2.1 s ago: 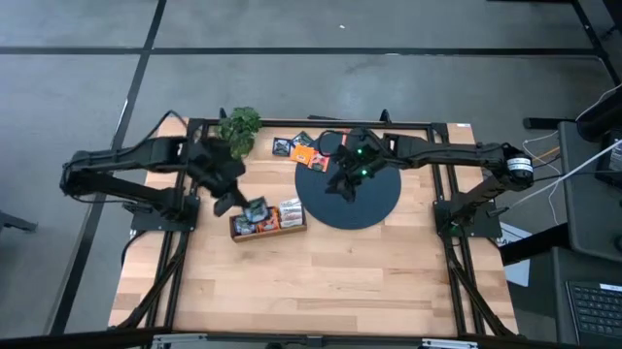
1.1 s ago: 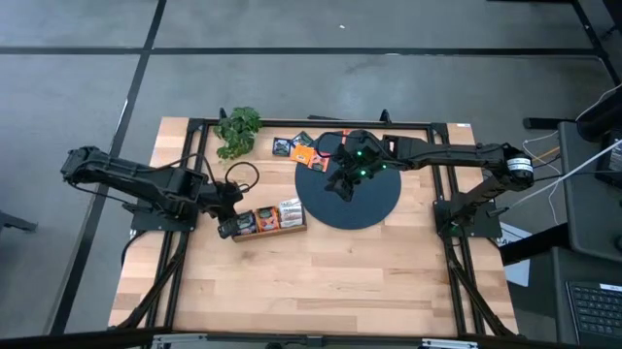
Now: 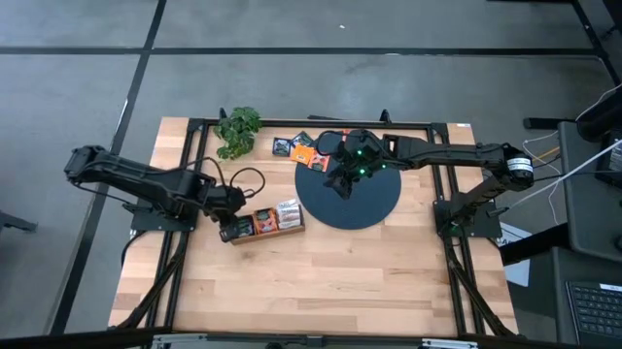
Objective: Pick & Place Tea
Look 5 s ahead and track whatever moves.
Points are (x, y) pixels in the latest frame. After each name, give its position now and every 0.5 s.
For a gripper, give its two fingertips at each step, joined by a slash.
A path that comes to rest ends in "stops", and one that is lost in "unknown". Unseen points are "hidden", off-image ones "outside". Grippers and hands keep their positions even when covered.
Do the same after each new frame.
orange tea packet: (319, 162) (319, 161) (319, 161) (319, 161) (319, 161) (319, 161) (319, 161) (319, 166) (316, 187) stops
orange tea packet: (348, 140) (348, 140) hidden hidden hidden hidden hidden hidden (343, 156) stops
round dark blue mat: (348, 180) (348, 180) (348, 180) (348, 180) (348, 180) (348, 180) (348, 180) (349, 184) (351, 198) stops
robot's left gripper: (237, 222)/(239, 227) (238, 202)/(242, 209) (276, 157)/(280, 163) (295, 158)/(297, 162) (308, 159)/(310, 162) (308, 159)/(308, 160) (317, 165)/(317, 165) (310, 174)/(310, 174) (310, 200)/(311, 200) (313, 186)/(313, 186) (306, 196)/(306, 196)
robot's right gripper: (325, 185)/(328, 177) (329, 182)/(333, 173) (331, 171)/(338, 165) (323, 167)/(332, 164) (330, 154)/(337, 151) (330, 155)/(335, 153) (330, 152)/(334, 150) (331, 150)/(334, 149) (330, 161)/(333, 160) (330, 163)/(334, 161) (330, 167)/(333, 165)

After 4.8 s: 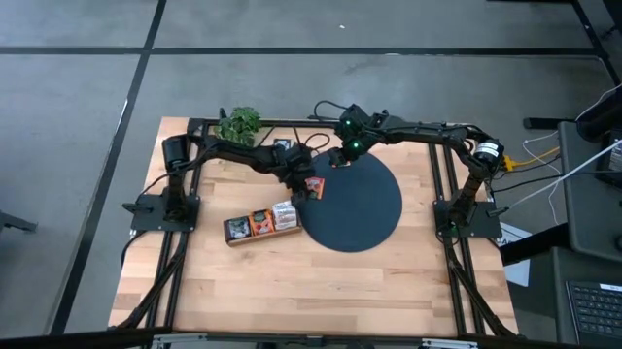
orange tea packet: (314, 188) (313, 189) (313, 189) (313, 187) (314, 185) (314, 184) (312, 183) (312, 175) (316, 141) (312, 107) (308, 99)
orange tea packet: hidden hidden hidden hidden (312, 190) (312, 190) (311, 191) (304, 187) (293, 181) stops
robot's left gripper: (310, 193)/(310, 193) (305, 196)/(305, 196) (305, 196)/(305, 196) (308, 195)/(308, 195) (309, 194)/(309, 194) (309, 194)/(309, 194) (306, 191)/(306, 192) (300, 171)/(302, 175) (291, 138)/(292, 139) (284, 114)/(284, 115) (286, 111)/(286, 113)
robot's right gripper: (330, 164)/(333, 163) (328, 173)/(332, 172) (326, 179)/(334, 177) (318, 183)/(324, 181) (314, 182)/(319, 181) (317, 185)/(321, 184) (318, 186)/(318, 186) (317, 177)/(317, 177) (323, 138)/(323, 138) (320, 110)/(321, 110) (317, 102)/(317, 102)

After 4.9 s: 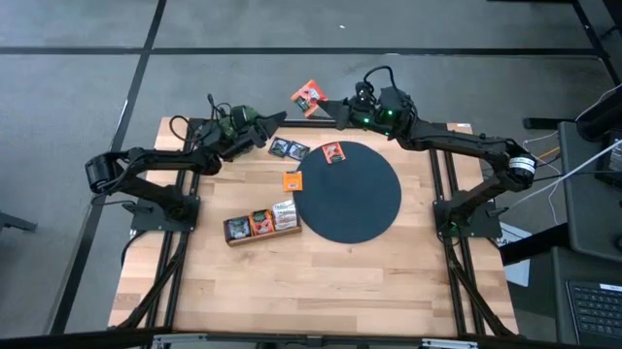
orange tea packet: (309, 98) (302, 103) (302, 103) (304, 100) (306, 98) (305, 100) (300, 103) (298, 105) (299, 106) (299, 111) (294, 127)
robot's left gripper: (286, 113)/(286, 114) (296, 112)/(295, 114) (296, 108)/(295, 110) (296, 112)/(295, 114) (293, 110)/(294, 112) (292, 108)/(293, 109) (292, 104)/(292, 105) (294, 106)/(294, 106) (295, 107)/(295, 107) (296, 113)/(296, 113) (289, 128)/(289, 128)
robot's right gripper: (318, 101)/(318, 101) (310, 107)/(311, 107) (308, 107)/(309, 107) (313, 103)/(313, 103) (314, 101)/(314, 101) (312, 105)/(312, 105) (309, 106)/(309, 106) (308, 107)/(308, 107) (306, 112)/(307, 110) (306, 129)/(307, 125) (309, 140)/(311, 137)

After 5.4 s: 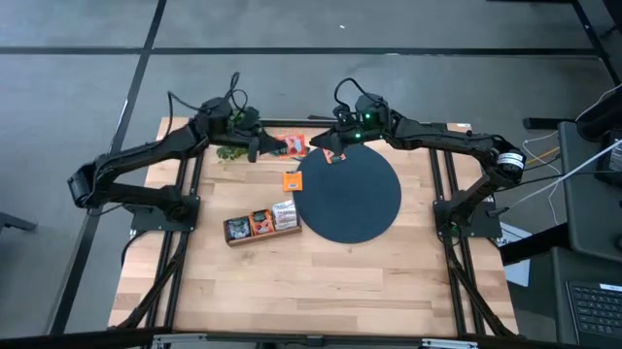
orange tea packet: (291, 145) (273, 178) (267, 195) (264, 208) (261, 221) stops
robot's left gripper: (286, 145)/(286, 145) (268, 173)/(268, 173) (259, 209)/(259, 209) (258, 216)/(258, 216) (258, 221)/(258, 221) (258, 219)/(258, 219) (260, 215)/(260, 216) (263, 217)/(263, 219) (259, 211)/(259, 219) (269, 163)/(272, 169) (282, 173)/(286, 178)
robot's right gripper: (310, 143)/(312, 140) (314, 150)/(317, 147) (317, 155)/(320, 152) (321, 160)/(325, 157) (322, 161)/(325, 158) (322, 158)/(326, 155) (322, 157)/(326, 154) (322, 158)/(326, 155) (322, 158)/(326, 155) (324, 156)/(328, 153) (316, 177)/(319, 172)

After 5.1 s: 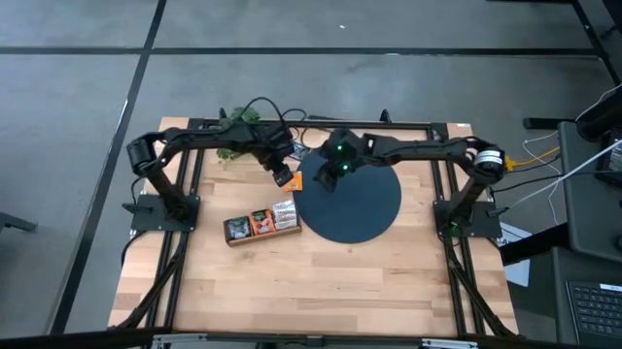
orange tea packet: (293, 181) (293, 181) (293, 181) (300, 181) (306, 180) (308, 180) (310, 180) (309, 171) (308, 162) (308, 138) (304, 121)
robot's left gripper: (285, 172)/(289, 177) (286, 180)/(289, 184) (283, 186)/(285, 188) (291, 187)/(291, 187) (299, 184)/(299, 184) (301, 184)/(301, 184) (303, 183)/(303, 183) (304, 184)/(304, 184) (290, 159)/(290, 159) (283, 137)/(285, 136) (287, 119)/(290, 112)
robot's right gripper: (314, 179)/(317, 174) (316, 181)/(320, 175) (317, 184)/(321, 181) (312, 188)/(317, 188) (311, 184)/(316, 184) (311, 181)/(317, 181) (311, 180)/(317, 180) (311, 178)/(312, 178) (309, 173)/(309, 173) (309, 138)/(309, 138) (304, 124)/(304, 124)

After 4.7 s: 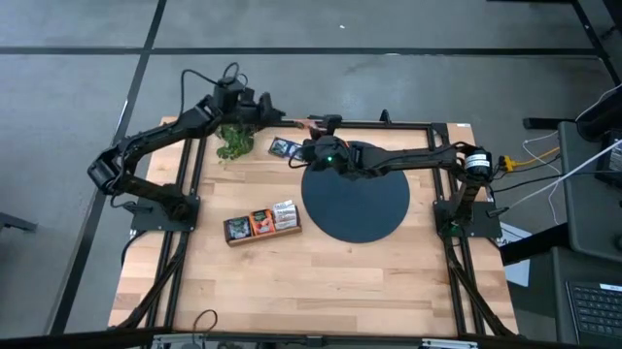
orange tea packet: (309, 124) (301, 119) (299, 117) (299, 117) (298, 119) (289, 147) (272, 171) (255, 194) (249, 214) (260, 221) (261, 222)
robot's left gripper: (282, 120)/(286, 116) (290, 121)/(294, 114) (293, 116)/(294, 114) (294, 116)/(294, 116) (294, 118)/(294, 118) (284, 144)/(284, 144) (271, 166)/(271, 166) (247, 198)/(247, 198) (248, 211)/(248, 211) (261, 218)/(261, 218) (264, 221)/(264, 221)
robot's right gripper: (311, 130)/(311, 130) (303, 122)/(303, 122) (303, 122)/(303, 122) (303, 124)/(303, 122) (306, 133)/(310, 124) (313, 157)/(317, 150) (309, 164)/(313, 159) (310, 163)/(316, 160) (337, 164)/(345, 161) (357, 164)/(365, 159) (366, 163)/(374, 158)

